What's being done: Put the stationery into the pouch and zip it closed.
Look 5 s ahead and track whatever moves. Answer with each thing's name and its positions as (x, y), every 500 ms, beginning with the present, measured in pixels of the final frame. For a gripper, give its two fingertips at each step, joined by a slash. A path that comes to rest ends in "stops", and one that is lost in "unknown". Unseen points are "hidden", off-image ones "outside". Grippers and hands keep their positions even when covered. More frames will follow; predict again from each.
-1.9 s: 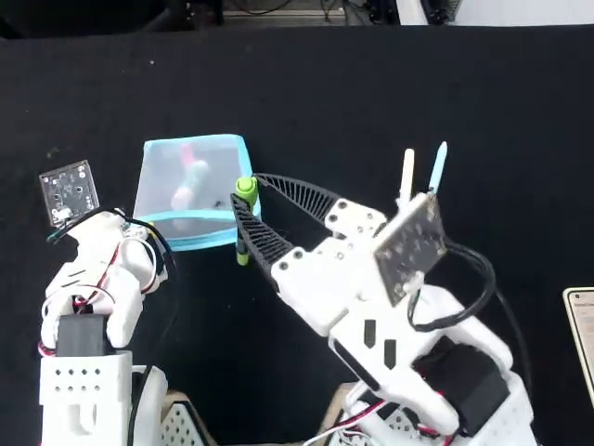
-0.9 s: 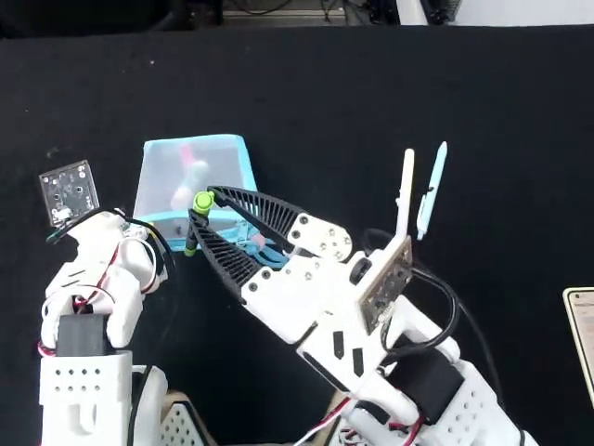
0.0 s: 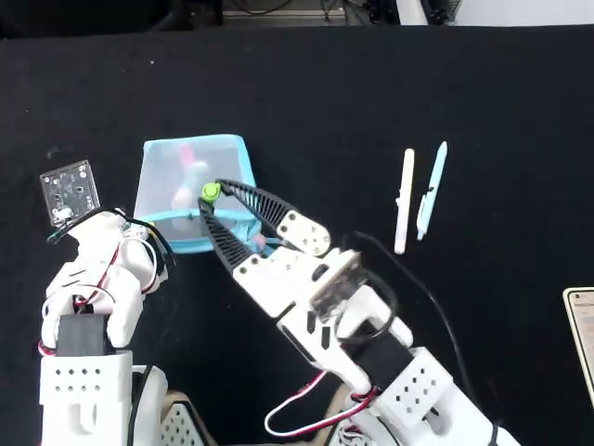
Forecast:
green and black marker: (208, 206) (193, 235) (182, 245) (181, 216) (187, 184) stops
right gripper: (200, 199)/(216, 180) (201, 250)/(214, 229) (195, 272)/(207, 251) (185, 261)/(198, 237) (253, 229)/(276, 207) (387, 193)/(425, 184) (422, 192)/(464, 192) (418, 187)/(461, 187) (419, 173)/(459, 175) (411, 164)/(450, 165) (403, 162)/(435, 163)

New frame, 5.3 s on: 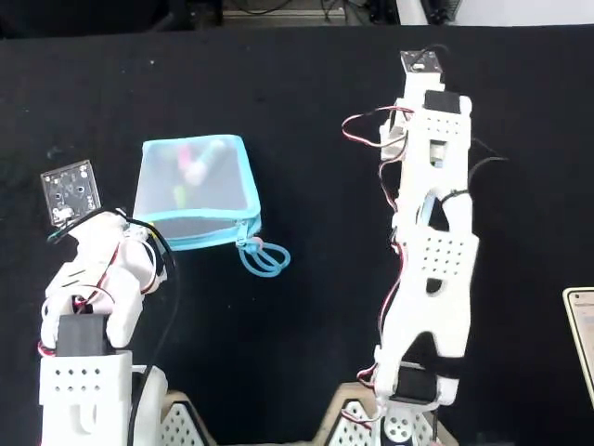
white pen: (404, 201) (393, 206) (378, 213) (363, 221) (368, 195) (320, 214) (249, 236) (221, 225) (198, 229) (178, 220) (176, 191)
right gripper: (400, 164)/(427, 164) (388, 165)/(411, 166) (372, 168)/(391, 168) (357, 171)/(372, 170) (368, 157)/(385, 153) (326, 209)/(346, 196) (254, 238)/(269, 220) (225, 230)/(238, 212) (213, 249)/(224, 234) (197, 261)/(214, 240) (255, 243)/(281, 215)

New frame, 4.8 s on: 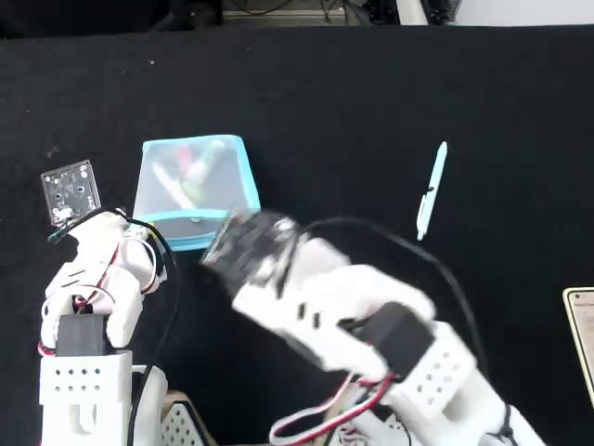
light blue pen: (432, 191) (432, 191) (432, 191) (432, 191) (432, 191) hidden (406, 190) (391, 216) (379, 255) (379, 244) (382, 229)
right gripper: (208, 258)/(232, 221) (348, 213)/(379, 203) (432, 181)/(466, 186) (432, 167)/(462, 173) (432, 159)/(454, 165) (426, 162)/(440, 165) (401, 159)/(414, 160) (377, 183)/(390, 181) (363, 221)/(376, 217) (360, 213)/(373, 207) (363, 197)/(376, 192)

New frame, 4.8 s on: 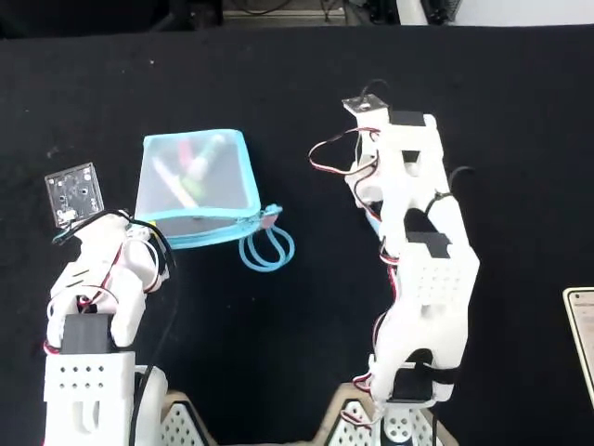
white pen: (177, 187) (177, 187) (177, 187) (177, 187) (177, 187) (175, 187) (163, 187) (157, 187) stops
light blue pen: (381, 230) (385, 228) (390, 226) (305, 230) (231, 232) (212, 229) (204, 228) (190, 212) (183, 199) stops
right gripper: (359, 201)/(372, 195) (369, 191)/(383, 186) (379, 181)/(394, 177) (294, 226)/(309, 211) (230, 235)/(243, 219) (218, 249)/(228, 235) (211, 252)/(221, 239) (203, 249)/(216, 222) (229, 253)/(256, 214) (257, 252)/(297, 213) (249, 245)/(293, 205)

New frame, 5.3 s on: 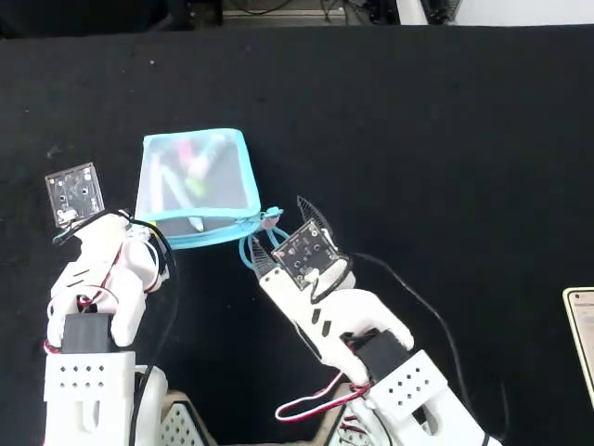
mesh pouch with blue trim: (198, 189) (198, 189) (198, 189) (198, 189) (198, 190) (198, 190) (198, 190) (198, 190) (198, 190) (196, 189) (185, 184)
light blue pen: (182, 199) (182, 199) (182, 199) (182, 200) (182, 201) (182, 201) (182, 201) (182, 201) (182, 201) (180, 199) (170, 191)
left gripper: (143, 220)/(153, 222) (143, 220)/(153, 222) (143, 220)/(153, 222) (143, 221)/(154, 223) (144, 221)/(154, 224) (144, 221)/(154, 224) (144, 221)/(154, 224) (144, 221)/(154, 224) (144, 221)/(154, 224) (140, 218)/(151, 220) (123, 199)/(133, 202)
right gripper: (251, 236)/(298, 195) (249, 237)/(288, 204) (257, 230)/(272, 213) (260, 232)/(277, 216) (264, 234)/(282, 220) (254, 247)/(276, 226) (240, 262)/(267, 233) (240, 251)/(264, 229) (242, 243)/(261, 226) (241, 238)/(252, 228) (231, 204)/(243, 194)

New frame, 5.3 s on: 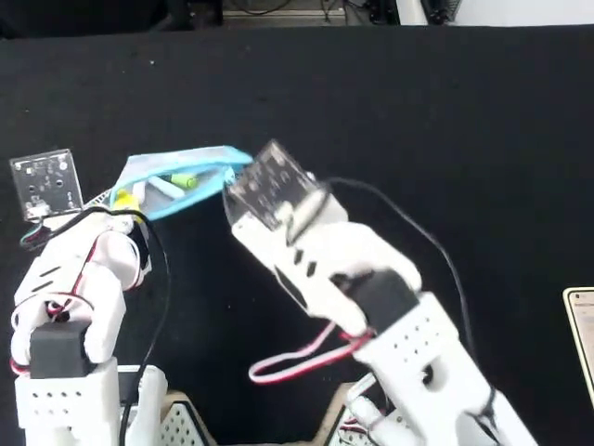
mesh pouch with blue trim: (178, 180) (175, 169) (170, 177) (162, 181) (162, 181) (162, 181) (162, 181) (144, 174) (135, 152) (131, 148) (122, 165)
green and black marker: (178, 179) (174, 176) (167, 172) (164, 175) (163, 175) (163, 175) (163, 175) (148, 170) hidden hidden (133, 166)
white pen: (140, 187) hidden hidden (113, 197) (112, 197) (112, 197) hidden hidden hidden (101, 129) (82, 158)
light blue pen: (163, 187) (165, 185) (156, 184) (151, 188) (150, 188) (150, 188) (150, 188) hidden hidden hidden hidden
left gripper: (113, 189)/(122, 190) (126, 173)/(139, 177) (104, 151)/(135, 155) (61, 151)/(93, 156) (30, 162)/(63, 167) (52, 198)/(86, 204) (91, 218)/(126, 223) (94, 193)/(128, 196) (85, 164)/(118, 160) (102, 176)/(136, 171) (122, 216)/(159, 216)
right gripper: (226, 184)/(238, 173) (213, 159)/(224, 148) (224, 151)/(234, 141) (224, 151)/(234, 141) (224, 151)/(234, 141) (224, 151)/(234, 141) (224, 151)/(234, 141) (208, 170)/(218, 160) (189, 189)/(200, 179) (185, 190)/(195, 179) (190, 181)/(200, 171)

